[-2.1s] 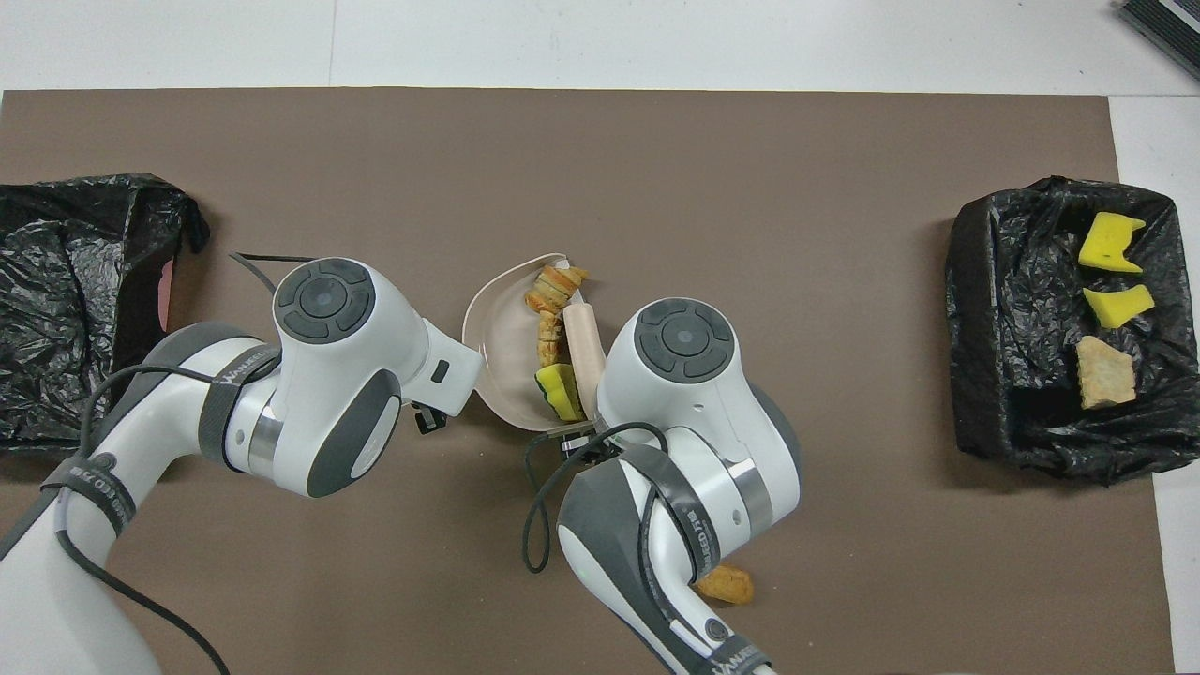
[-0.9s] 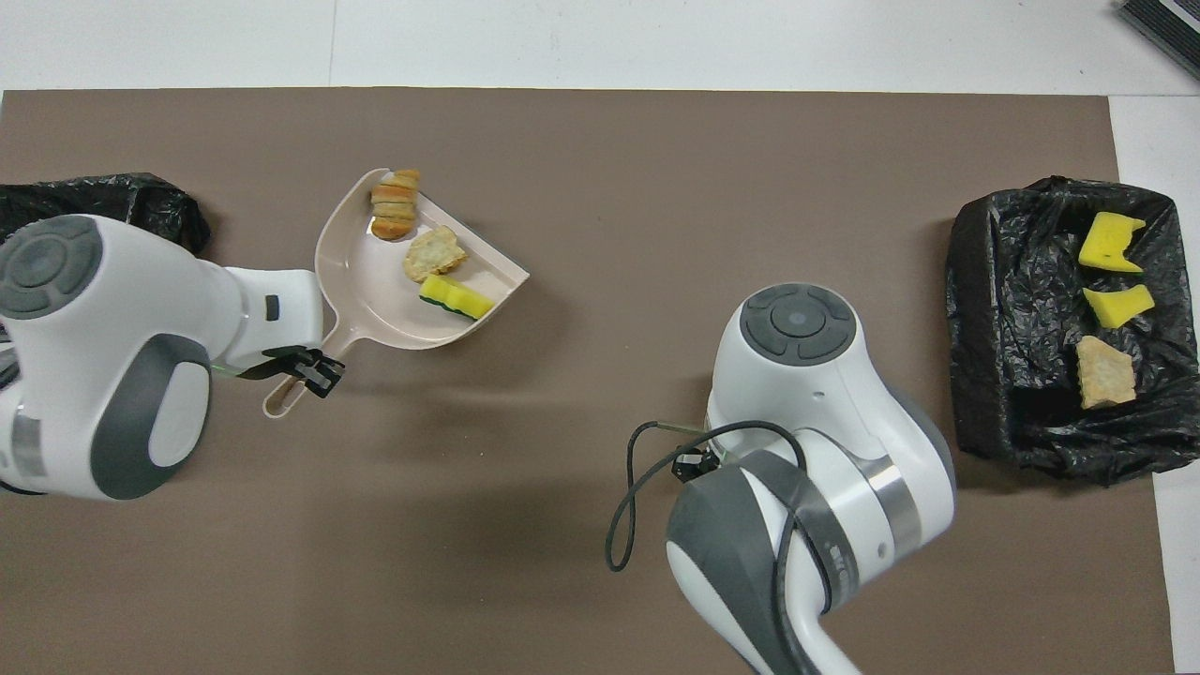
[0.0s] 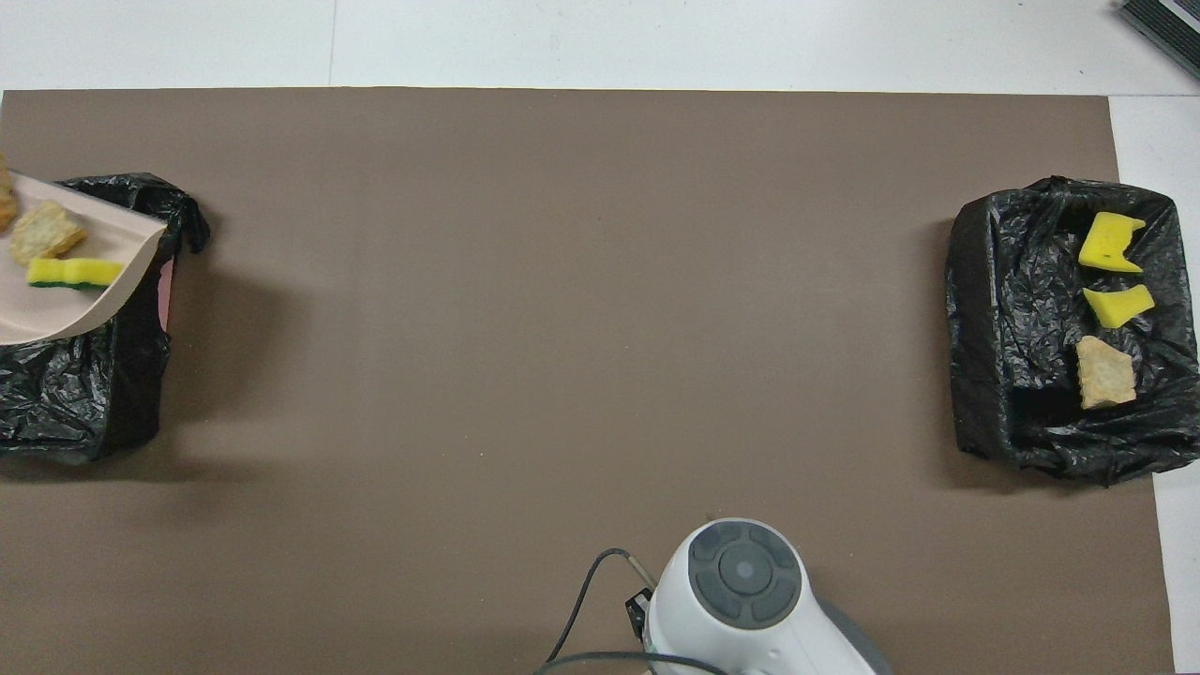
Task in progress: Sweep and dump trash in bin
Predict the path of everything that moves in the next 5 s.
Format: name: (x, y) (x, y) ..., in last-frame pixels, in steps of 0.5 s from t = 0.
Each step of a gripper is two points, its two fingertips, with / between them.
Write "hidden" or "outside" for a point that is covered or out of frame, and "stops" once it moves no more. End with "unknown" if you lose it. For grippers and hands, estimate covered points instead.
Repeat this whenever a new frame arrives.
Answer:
beige dustpan: (34, 274) (16, 307) (0, 338) (2, 320) (2, 307) (2, 308) (4, 302) (8, 278) (136, 227) (314, 305) (492, 388)
beige hand brush: (709, 609) (689, 553) (672, 494) (709, 419) (763, 405) (782, 409) (788, 418) (789, 418) (773, 422) (747, 423) (720, 424)
striped croissant piece: (2, 195) (2, 213) (10, 231) (74, 233) (73, 232) (73, 232) (73, 232) (73, 232) hidden hidden (73, 232)
pale bread chunk: (45, 231) (37, 267) (35, 302) (77, 304) (71, 306) (59, 315) (50, 322) stops
yellow-green sponge piece: (73, 272) hidden hidden (4, 319) (2, 322) (15, 303) (67, 282) (92, 287) stops
golden-brown nugget: hidden hidden (684, 436) (667, 391) stops
robot's left gripper: outside outside outside outside outside outside outside outside outside (289, 382)/(281, 356) (394, 430)/(387, 408)
robot's right gripper: outside/(660, 657) outside/(641, 657) (643, 529)/(628, 515) (707, 459)/(689, 447) (777, 454)/(755, 450) (802, 452)/(781, 454) (812, 463)/(792, 464) (808, 464)/(788, 465) (792, 463)/(773, 465) (749, 462)/(730, 464) (731, 465)/(712, 466)

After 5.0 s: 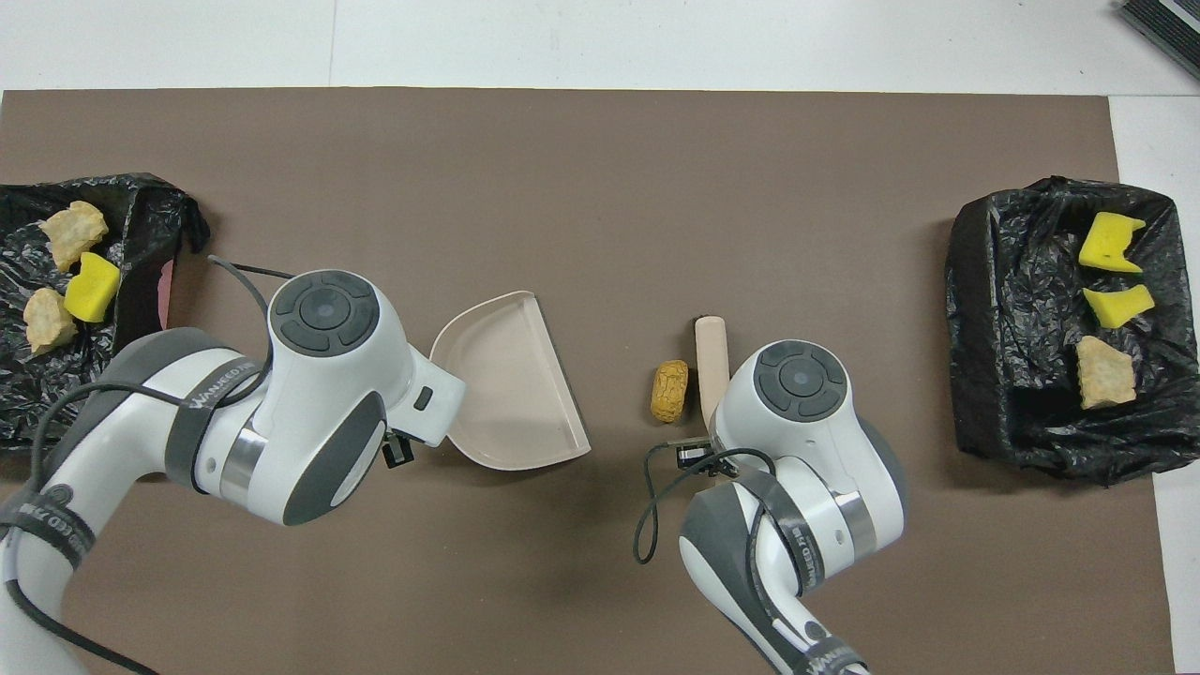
beige dustpan: (491, 388) (508, 398) (503, 400) (447, 361) (321, 299) (135, 267) hidden hidden hidden hidden (213, 178)
beige hand brush: (720, 424) (660, 422) (598, 409) (614, 395) (624, 432) (597, 503) (586, 531) stops
golden-brown nugget: (668, 390) (622, 394) (547, 384) (470, 335) (340, 266) (130, 235) (34, 256) (13, 295) stops
robot's left gripper: (394, 430)/(386, 408) (418, 442)/(412, 420) (415, 441)/(409, 419) (361, 418)/(352, 397) (249, 384)/(232, 366) (59, 375)/(34, 364) outside outside outside outside (185, 288)/(154, 279)
robot's right gripper: (732, 465)/(713, 466) (677, 466)/(658, 467) (592, 467)/(573, 465) (608, 438)/(589, 435) (652, 474)/(631, 474) (609, 559)/(589, 560) (597, 578)/(578, 578) (606, 581)/(583, 581) (638, 563)/(563, 562) (705, 515)/(621, 518) (817, 427)/(729, 437)

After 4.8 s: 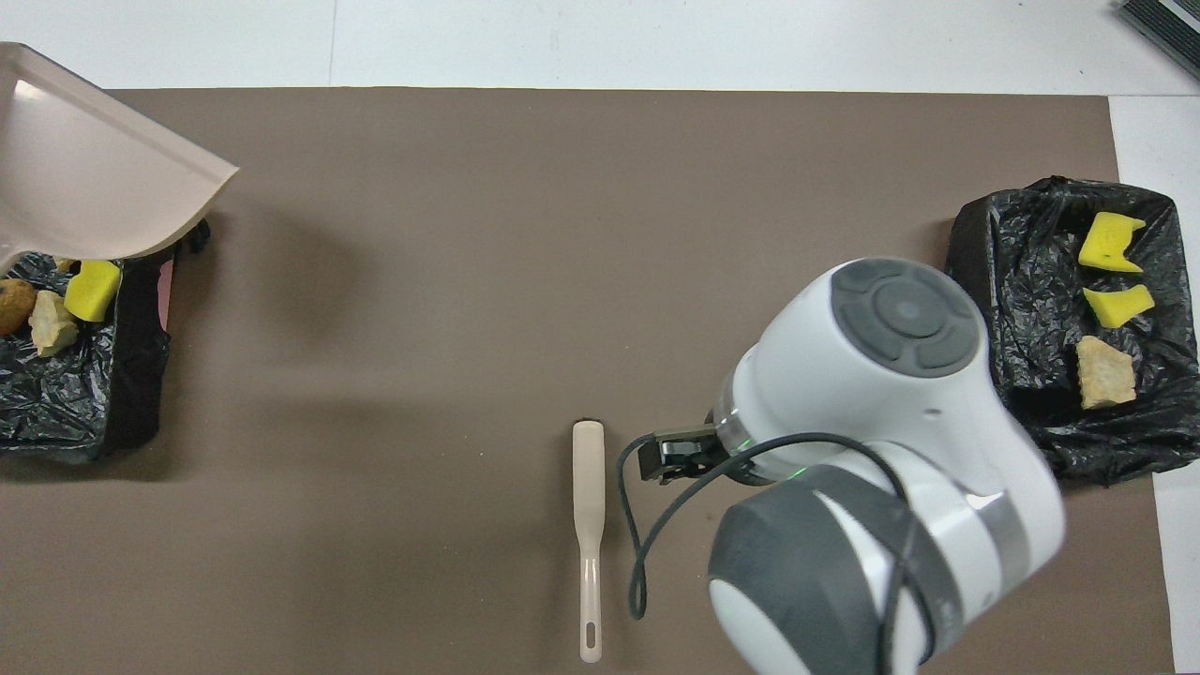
beige dustpan: (79, 173) (370, 185) (536, 234) (581, 255) (590, 268) stops
robot's left gripper: outside (355, 288)/(328, 283) (538, 323)/(515, 321) (578, 340)/(555, 338) (587, 343)/(561, 341) (515, 306)/(441, 311) (365, 297)/(278, 309) (243, 329)/(143, 327) (166, 346)/(54, 342) (143, 343)/(29, 341) (137, 346)/(22, 345)
robot's right gripper: (751, 467)/(664, 474) (905, 390)/(816, 408) (1050, 358)/(958, 374) (1160, 355)/(1067, 367) (1191, 352)/(1094, 359) (1185, 339)/(1086, 345) (1170, 341)/(1071, 352) stops

